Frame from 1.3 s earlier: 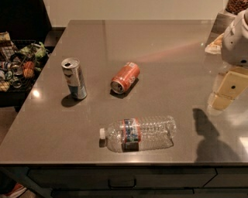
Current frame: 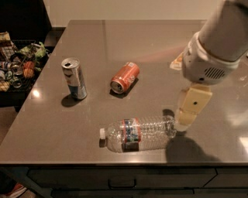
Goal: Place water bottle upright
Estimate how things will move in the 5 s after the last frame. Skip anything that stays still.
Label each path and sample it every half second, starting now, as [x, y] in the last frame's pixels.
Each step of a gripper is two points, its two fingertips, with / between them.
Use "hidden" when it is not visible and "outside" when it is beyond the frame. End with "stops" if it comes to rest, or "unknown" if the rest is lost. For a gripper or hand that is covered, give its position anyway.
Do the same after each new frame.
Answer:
clear plastic water bottle: [140, 131] [140, 131] [140, 131] [140, 131] [140, 131] [140, 130] [144, 119] [148, 101] [148, 82] [148, 68] [154, 59]
robot gripper with yellow fingers: [180, 128]/[172, 66] [166, 141]/[157, 80] [156, 152]/[148, 92] [147, 159]/[141, 100] [139, 159]/[136, 106] [133, 150]/[132, 116] [134, 131]/[135, 110] [137, 112]/[139, 91] [137, 91]/[140, 70] [141, 77]/[144, 55] [146, 67]/[152, 46]

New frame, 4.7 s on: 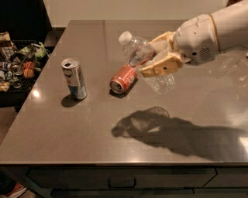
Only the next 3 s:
clear plastic water bottle: [148, 63] [157, 60] [167, 65] [172, 71] [175, 75] [177, 80] [179, 85]
robot gripper with yellow fingers: [142, 72]/[146, 50] [149, 67]/[155, 48] [158, 69]/[164, 53] [163, 75]/[169, 59] [165, 79]/[173, 64] [167, 83]/[175, 69] [169, 86]/[177, 73]

